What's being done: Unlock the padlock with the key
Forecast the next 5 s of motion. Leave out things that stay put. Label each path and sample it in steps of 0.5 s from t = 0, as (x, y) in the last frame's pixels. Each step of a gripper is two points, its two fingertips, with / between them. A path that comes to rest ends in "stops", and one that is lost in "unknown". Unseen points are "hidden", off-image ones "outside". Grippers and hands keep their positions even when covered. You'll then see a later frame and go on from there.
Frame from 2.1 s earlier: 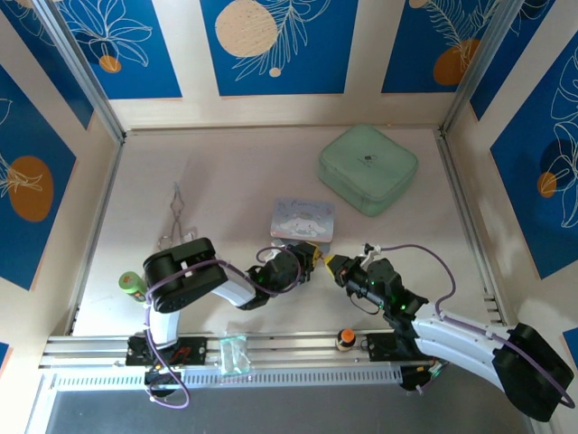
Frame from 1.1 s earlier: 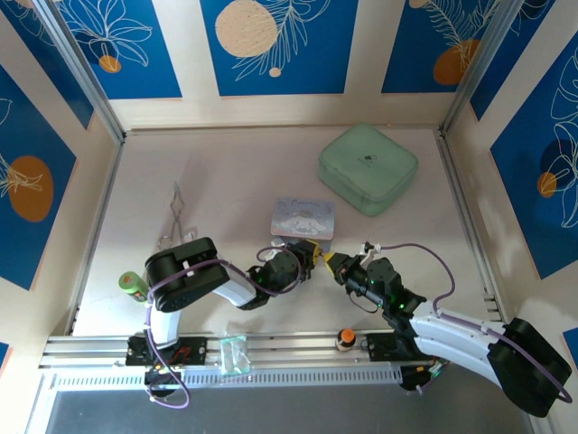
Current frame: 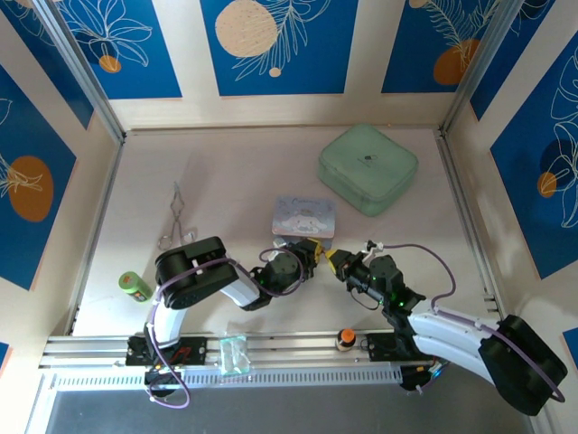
small brass padlock: (317, 250) (321, 246) (321, 245) (322, 245) (323, 244) (323, 245) (321, 246) (318, 253) (311, 259) (307, 262) (305, 261)
small metal key: (325, 252) (329, 250) (329, 249) (330, 249) (331, 249) (330, 249) (328, 251) (324, 258) (316, 265) (311, 269) (309, 269)
robot's left gripper: (319, 246)/(319, 243) (323, 241)/(323, 238) (322, 241)/(321, 238) (324, 241)/(324, 238) (329, 241)/(328, 238) (324, 237)/(324, 234) (320, 241)/(320, 238) (322, 249)/(322, 246) (312, 256)/(313, 253) (307, 258)/(309, 256) (306, 260)/(308, 258)
robot's right gripper: (329, 253)/(329, 253) (333, 250)/(333, 250) (332, 249)/(332, 249) (335, 250)/(335, 250) (335, 248)/(335, 248) (330, 244)/(330, 244) (326, 247)/(326, 247) (326, 254)/(335, 271) (324, 258)/(343, 260) (314, 274)/(328, 264) (307, 276)/(315, 269)

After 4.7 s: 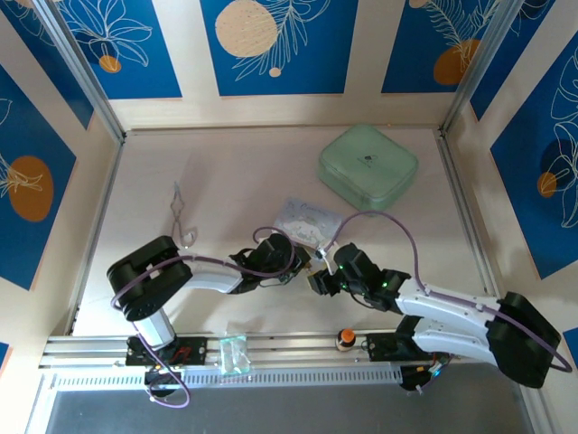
lavender tin box: (306, 227) (306, 226) (305, 225) (305, 224) (305, 225) (300, 227) (295, 230) (290, 232) stops
robot's left gripper: (306, 259)/(308, 257) (305, 259)/(307, 257) (304, 256)/(306, 254) (308, 253)/(310, 251) (307, 254)/(309, 252) (304, 261)/(306, 259) (294, 265)/(297, 264) (278, 269)/(282, 269) (265, 268)/(272, 269) stops
robot's right gripper: (312, 275)/(324, 266) (305, 273)/(310, 268) (308, 267)/(308, 267) (311, 264)/(311, 264) (310, 265)/(312, 265) (315, 257)/(319, 259) (319, 256)/(326, 257) stops

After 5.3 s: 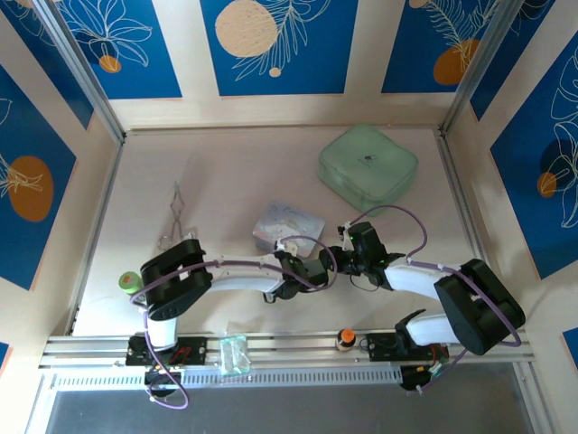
robot's left gripper: (266, 270)/(274, 273) (268, 275)/(273, 276) (269, 278)/(277, 281) (256, 255)/(291, 260) (240, 222)/(270, 220) (252, 220)/(274, 218) (245, 230)/(269, 227) (242, 230)/(269, 227) (236, 226)/(263, 222) stops
robot's right gripper: (320, 258)/(327, 259) (321, 259)/(328, 260) (321, 259)/(328, 261) (318, 254)/(334, 257) (291, 272)/(308, 269) (293, 253)/(308, 255) (296, 254)/(313, 255) (268, 263)/(286, 259) (268, 259)/(283, 256) (270, 264)/(284, 262) (275, 264)/(283, 264)

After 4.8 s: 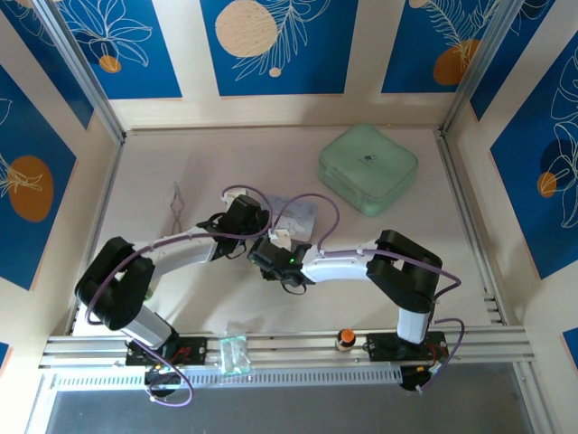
lavender tin box: (286, 222) (292, 226) (296, 228) (299, 227) (301, 226) (303, 224) (303, 223) stops
small brass padlock: hidden hidden (290, 269) (293, 264) (297, 258) (299, 254) (299, 252) (299, 252) hidden hidden hidden
small metal key: hidden hidden (284, 274) (287, 271) (291, 265) (291, 260) (290, 257) (289, 257) hidden hidden hidden
robot's left gripper: (237, 224)/(263, 219) (244, 231)/(269, 226) (247, 240)/(273, 238) (251, 232)/(277, 230) (254, 233)/(279, 230) stops
robot's right gripper: (271, 264)/(281, 263) (285, 266)/(292, 267) (295, 267)/(300, 267) (299, 264)/(303, 265) (303, 257)/(307, 259) (311, 252)/(315, 254) (323, 255)/(327, 258) (299, 260)/(317, 261) (299, 257)/(310, 256) (305, 253)/(311, 253) (320, 246)/(326, 247)

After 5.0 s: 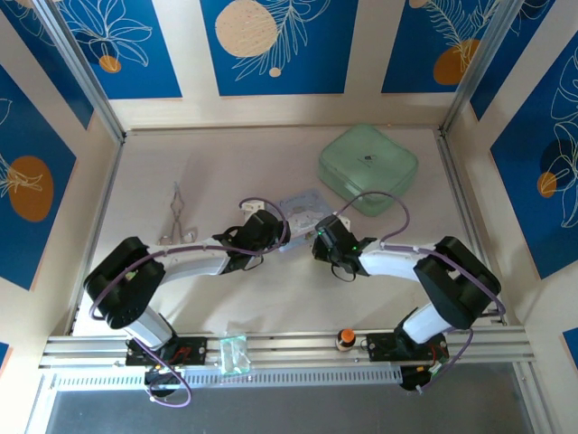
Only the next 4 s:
lavender tin box: (303, 220) (303, 220) (301, 214) (299, 209) stops
small brass padlock: hidden (319, 241) (318, 243) (321, 249) (331, 268) (338, 280) stops
small metal key: hidden (314, 246) (316, 249) (320, 258) (330, 279) (335, 292) stops
robot's left gripper: (256, 232)/(281, 228) (254, 229)/(281, 226) (247, 215)/(275, 212) (237, 227)/(265, 224) (232, 229)/(261, 224) (226, 230)/(257, 225) (188, 216)/(223, 216) (149, 222)/(182, 218) (160, 212)/(192, 210)
robot's right gripper: (320, 246)/(326, 247) (327, 245)/(342, 250) (322, 234)/(333, 238) (323, 243)/(330, 243) (330, 272)/(336, 270) (325, 274)/(341, 270) (347, 225)/(380, 227) (389, 218)/(419, 227) (374, 203)/(404, 206)

